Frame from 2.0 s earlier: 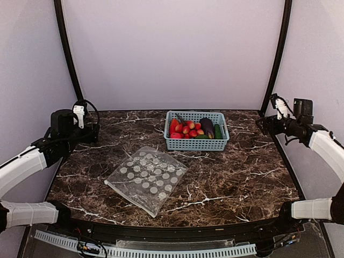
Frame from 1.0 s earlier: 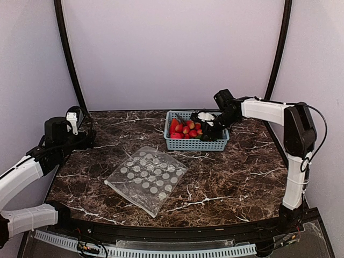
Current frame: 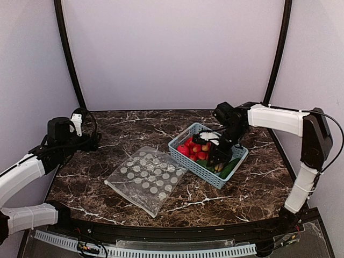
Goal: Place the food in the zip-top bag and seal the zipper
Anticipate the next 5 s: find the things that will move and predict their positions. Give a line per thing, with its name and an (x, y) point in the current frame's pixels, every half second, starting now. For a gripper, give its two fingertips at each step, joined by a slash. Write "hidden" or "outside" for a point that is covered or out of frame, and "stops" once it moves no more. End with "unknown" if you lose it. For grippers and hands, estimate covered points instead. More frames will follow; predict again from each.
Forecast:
light blue plastic basket: (208, 155) (208, 155) (209, 155) (222, 162) (224, 164) stops
clear zip-top bag with white dots: (147, 179) (147, 179) (147, 179) (147, 179) (147, 179) (147, 179) (147, 179) (147, 179) (147, 179) (147, 177) (153, 162)
purple eggplant: (223, 157) (223, 157) (224, 157) (234, 167) (233, 172) (231, 174) stops
round green avocado: (206, 166) (206, 166) (207, 166) (213, 171) (210, 173) stops
red tomato: (183, 150) (183, 150) (184, 150) (198, 150) stops
bunch of small red-yellow fruits: (201, 150) (203, 151) (204, 151) (217, 156) (219, 159) stops
orange carrot: (193, 140) (193, 140) (194, 140) (212, 143) (217, 145) stops
dark green cucumber: (229, 168) (229, 168) (230, 168) (234, 179) (230, 185) (227, 186) stops
robot's left gripper: (81, 132)/(101, 135) (85, 133)/(104, 137) (87, 134)/(105, 137) (86, 135)/(103, 138) (87, 140)/(104, 139) (93, 137)/(111, 144) (123, 165)/(125, 181) (128, 192)/(126, 198) (131, 195)/(130, 200) (133, 197)/(132, 199) (140, 176)/(140, 176)
robot's right gripper: (209, 165)/(210, 160) (218, 133)/(221, 130) (220, 137)/(221, 137) (240, 149)/(241, 149) (235, 153)/(242, 153) (231, 140)/(236, 135) (227, 149)/(230, 143) (229, 150)/(233, 143) (230, 151)/(233, 144) (230, 151)/(234, 144) (230, 140)/(234, 133)

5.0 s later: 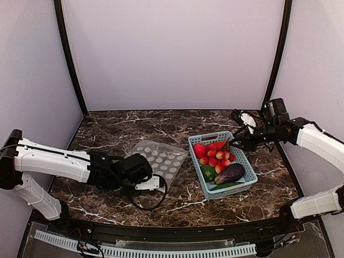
clear zip-top bag with white dots: (153, 164) (159, 137) (143, 123) (152, 131) (151, 137) (151, 145) (149, 155) (151, 141) (150, 134) stops
robot's left gripper: (139, 179)/(139, 180) (136, 134)/(136, 134) (121, 125)/(121, 125) (147, 130)/(147, 130) (150, 128)/(150, 128) (148, 133)/(148, 133) (137, 135)/(149, 131) (130, 128)/(141, 121) (134, 126)/(144, 121) (139, 125)/(150, 120) (145, 123)/(149, 121)
robot's right gripper: (230, 143)/(234, 136) (200, 108)/(204, 102) (166, 127)/(168, 119) (152, 142)/(157, 132) (153, 131)/(161, 123) (158, 126)/(158, 126) (147, 130)/(148, 130) (150, 122)/(150, 122) (151, 120)/(151, 120) (152, 118)/(152, 118) (153, 116)/(154, 116)

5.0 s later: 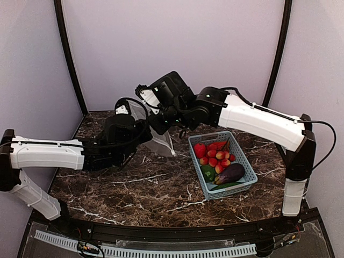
clear zip-top bag with white dots: (150, 132) (147, 128) (139, 125) (155, 139) (162, 153) (163, 158) (162, 156) (157, 151) (156, 140) (169, 121) (172, 123)
purple eggplant: (231, 174) (231, 174) (231, 174) (231, 174) (231, 174) (230, 174) (230, 175) (223, 154) (205, 122) (180, 103) (176, 95)
robot's left gripper: (145, 123)/(148, 122) (137, 119)/(137, 119) (137, 119)/(137, 119) (157, 133)/(157, 134) (169, 157)/(169, 157) (168, 154)/(168, 154) (168, 153)/(168, 153) (163, 148)/(163, 148) (160, 130)/(160, 130) (168, 112)/(168, 112) (172, 108)/(172, 108)
robot's right gripper: (154, 116)/(154, 116) (171, 107)/(171, 107) (164, 132)/(169, 120) (213, 155)/(215, 146) (232, 170)/(231, 158) (237, 176)/(235, 164) (237, 183)/(233, 169) (235, 167)/(233, 151) (207, 134)/(205, 119) (182, 116)/(180, 109) (175, 105)/(179, 99)

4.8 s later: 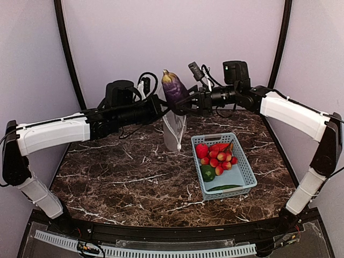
clear zip-top bag with white dots: (174, 118) (168, 134) (161, 143) (160, 140) (160, 139) (165, 147) (166, 149) (167, 148) (160, 134) (152, 129) (138, 132)
purple eggplant: (176, 93) (175, 101) (174, 114) (176, 130) (179, 142) (185, 138) (185, 137) (185, 132) (181, 161) (168, 192) (147, 203)
robot's left gripper: (172, 107)/(172, 106) (170, 115)/(170, 115) (164, 117)/(164, 117) (161, 123)/(161, 123) (164, 129)/(164, 129) (172, 135)/(172, 135) (177, 140)/(177, 140) (176, 134)/(176, 134) (162, 132)/(162, 132) (147, 125)/(147, 125) (129, 131)/(129, 131)
robot's right gripper: (177, 106)/(178, 100) (173, 109)/(180, 104) (171, 123)/(181, 117) (175, 141)/(184, 133) (180, 150)/(190, 148) (182, 144)/(192, 145) (181, 142)/(192, 146) (180, 133)/(193, 138) (187, 124)/(198, 125) (183, 164)/(187, 153) (165, 213)/(163, 189)

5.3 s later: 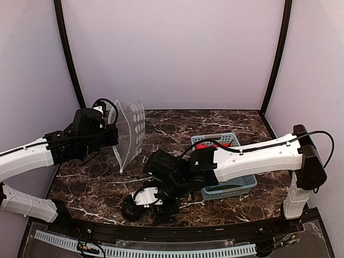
clear zip-top bag with white dots: (127, 132) (113, 135) (105, 133) (112, 141) (125, 149) (134, 154) (142, 160) (141, 155) (140, 149) stops
purple eggplant: (134, 207) (126, 197) (125, 192) (138, 183) (146, 162) (154, 151) (159, 149) (146, 155) (130, 159) stops
robot's left gripper: (117, 130)/(117, 130) (109, 129)/(109, 129) (98, 127)/(98, 127) (109, 134)/(109, 134) (129, 140)/(129, 140) (142, 142)/(142, 142) (157, 142)/(157, 143) (151, 142)/(152, 142) (140, 134)/(140, 134) (144, 137)/(144, 137) (145, 137)/(145, 137)
robot's right gripper: (153, 225)/(145, 199) (142, 213)/(133, 191) (132, 200)/(128, 185) (147, 189)/(145, 173) (153, 173)/(157, 164) (157, 160)/(164, 158) (158, 156)/(166, 155) (160, 145)/(171, 139) (203, 148)/(208, 133) (212, 169)/(213, 154) (212, 175)/(213, 157)

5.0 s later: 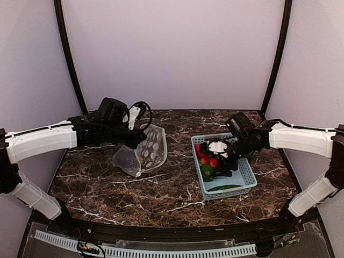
clear zip-top bag with white dots: (141, 152) (142, 152) (142, 152) (142, 153) (150, 150) (161, 147) (164, 149) (165, 153) (169, 153) (172, 151) (173, 152)
purple eggplant: (130, 161) (130, 161) (130, 160) (130, 160) (138, 159) (152, 159) (158, 161) (157, 165) (161, 171) (166, 174) (166, 174)
round green avocado: (207, 173) (208, 173) (209, 173) (209, 168) (204, 155) (190, 146) (178, 145) (175, 144) (172, 152) (169, 162) (169, 161)
robot's left gripper: (145, 137)/(145, 137) (152, 140)/(152, 140) (150, 140)/(150, 140) (150, 139)/(150, 139) (152, 141)/(152, 141) (162, 133)/(162, 133) (163, 139)/(163, 139) (165, 139)/(165, 139) (168, 136)/(168, 136) (165, 136)/(165, 136) (165, 135)/(165, 135)
robot's right gripper: (212, 175)/(213, 157) (210, 179)/(211, 162) (209, 181)/(209, 166) (210, 179)/(210, 166) (208, 161)/(209, 147) (192, 148)/(190, 131) (181, 156)/(179, 140) (176, 151)/(178, 137) (168, 145)/(175, 127) (182, 131)/(189, 119) (190, 130)/(191, 129)

